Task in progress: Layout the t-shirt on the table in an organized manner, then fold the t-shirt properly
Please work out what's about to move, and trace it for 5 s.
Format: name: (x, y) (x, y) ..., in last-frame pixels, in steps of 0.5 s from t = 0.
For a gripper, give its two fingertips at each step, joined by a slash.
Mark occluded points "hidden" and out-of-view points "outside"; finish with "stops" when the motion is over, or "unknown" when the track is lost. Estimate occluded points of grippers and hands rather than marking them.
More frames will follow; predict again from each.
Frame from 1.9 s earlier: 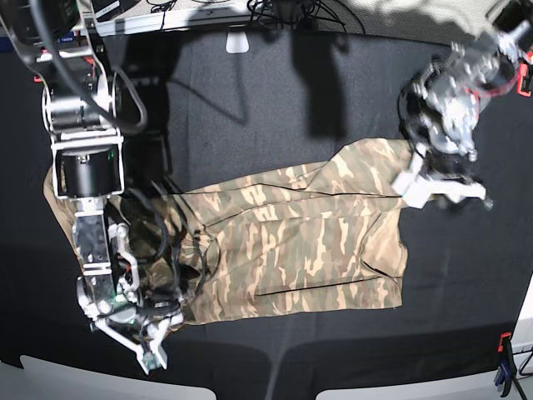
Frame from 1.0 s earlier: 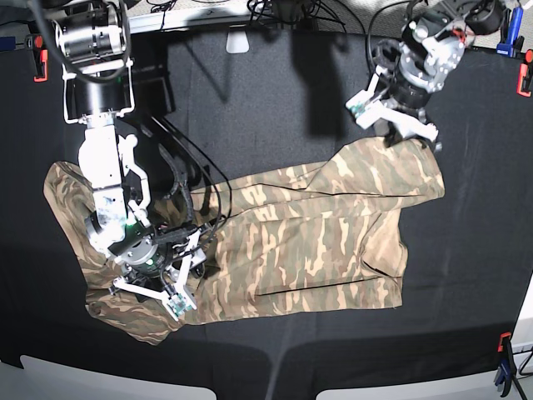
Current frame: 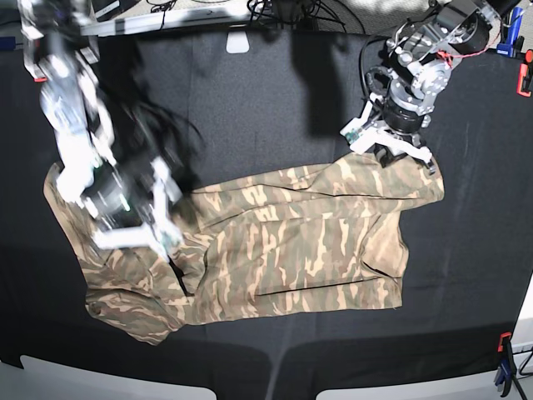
camouflage t-shirt: (248, 241) (249, 241) (250, 243) (251, 245) (254, 248) (260, 228) (255, 198) (251, 175) stops
robot's left gripper: (384, 167)/(384, 166) (384, 167)/(384, 166) (383, 167)/(383, 167) (383, 167)/(383, 167) (406, 186)/(406, 186) (447, 163)/(447, 162) (442, 121)/(441, 120) (443, 88)/(442, 87) (437, 90)/(437, 89) (487, 162)/(475, 146) (485, 177)/(469, 160)
robot's right gripper: (168, 208)/(150, 232) (100, 154)/(84, 175) (78, 185)/(66, 197) (92, 187)/(92, 188) (94, 216)/(94, 216) (116, 148)/(116, 149) (68, 108)/(68, 109) (28, 108)/(27, 108) (72, 89)/(72, 90) (59, 149)/(40, 161) (122, 100)/(105, 115)

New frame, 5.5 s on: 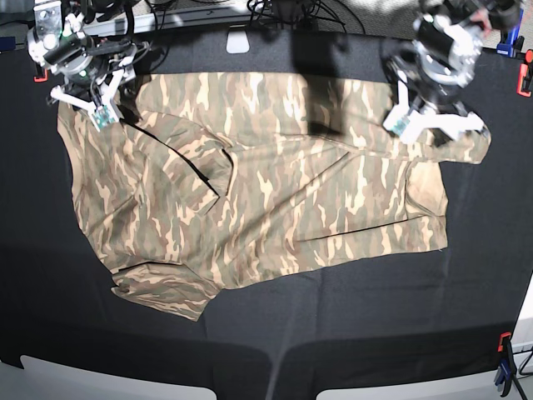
robot's left gripper: (433, 146)/(414, 131) (432, 139)/(412, 125) (418, 148)/(397, 133) (398, 205)/(376, 190) (413, 189)/(392, 174) (412, 189)/(392, 175) (412, 189)/(392, 175) (408, 199)/(389, 186) (420, 202)/(402, 189) (408, 202)/(408, 202) (458, 222)/(458, 222)
robot's right gripper: (127, 92)/(107, 102) (154, 154)/(134, 163) (158, 132)/(139, 141) (175, 181)/(154, 189) (221, 185)/(202, 193) (201, 214)/(201, 214) (153, 228)/(152, 228) (152, 244)/(130, 253) stops

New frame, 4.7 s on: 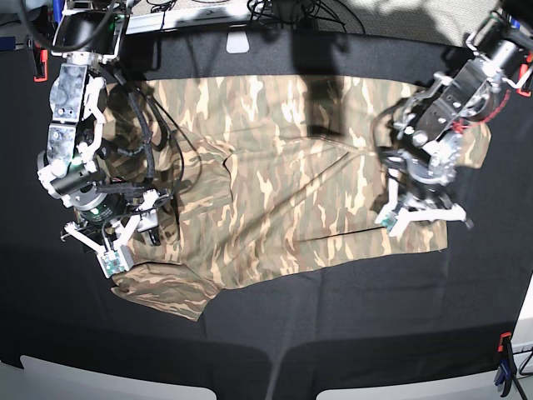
camouflage t-shirt: (252, 177) (255, 180) (254, 182) (254, 182) (255, 183) (255, 183) (255, 183) (255, 183) (256, 188) (261, 184) (268, 177)
robot's left gripper: (423, 222)/(423, 222) (458, 218)/(458, 217) (478, 245)/(464, 234) (457, 287)/(441, 277) (471, 245)/(456, 235) (431, 204)/(422, 184) (447, 199)/(442, 180) (429, 194)/(429, 193) (450, 171)/(449, 170) (466, 121)/(465, 121) (482, 67)/(482, 67)
robot's right gripper: (154, 241)/(127, 251) (154, 241)/(127, 252) (154, 241)/(127, 251) (153, 237)/(126, 247) (160, 234)/(134, 244) (160, 233)/(134, 243) (160, 234)/(134, 244) (160, 234)/(134, 244) (160, 233)/(134, 243) (165, 220)/(140, 233) (157, 221)/(132, 235)

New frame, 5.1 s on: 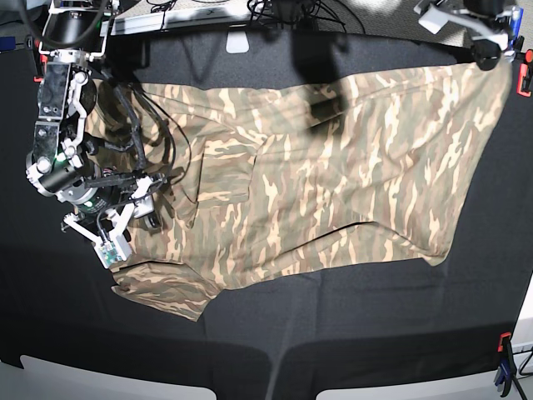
camouflage t-shirt: (269, 176) (268, 176) (271, 169) (272, 164) (266, 169) (266, 169) (266, 169) (262, 181) (259, 189) stops
robot's left gripper: (485, 68)/(485, 68) (483, 73)/(483, 73) (489, 34)/(489, 33) (477, 42)/(477, 41) (467, 108)/(467, 107) (466, 105)/(466, 105) (466, 105)/(466, 105) (466, 108)/(466, 108) (426, 156)/(426, 156) (458, 158)/(458, 158) (435, 184)/(435, 184)
robot's right gripper: (157, 221)/(132, 234) (173, 185)/(151, 200) (172, 189)/(150, 204) (172, 190)/(150, 205) (171, 198)/(148, 213) (186, 185)/(167, 195) (180, 183)/(180, 184) (126, 228)/(126, 228) (114, 242)/(114, 242) (107, 237)/(107, 237) (101, 240)/(101, 240)

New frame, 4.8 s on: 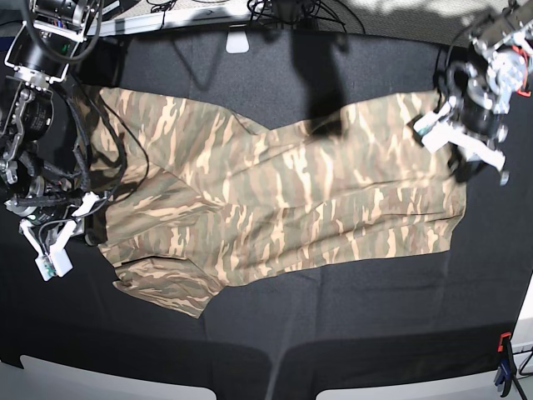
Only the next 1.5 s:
robot's left gripper: (452, 186)/(452, 186) (453, 202)/(453, 201) (443, 200)/(442, 200) (452, 218)/(441, 201)
robot's right gripper: (101, 239)/(101, 239) (96, 241)/(96, 241) (94, 245)/(94, 245) (103, 241)/(85, 249)

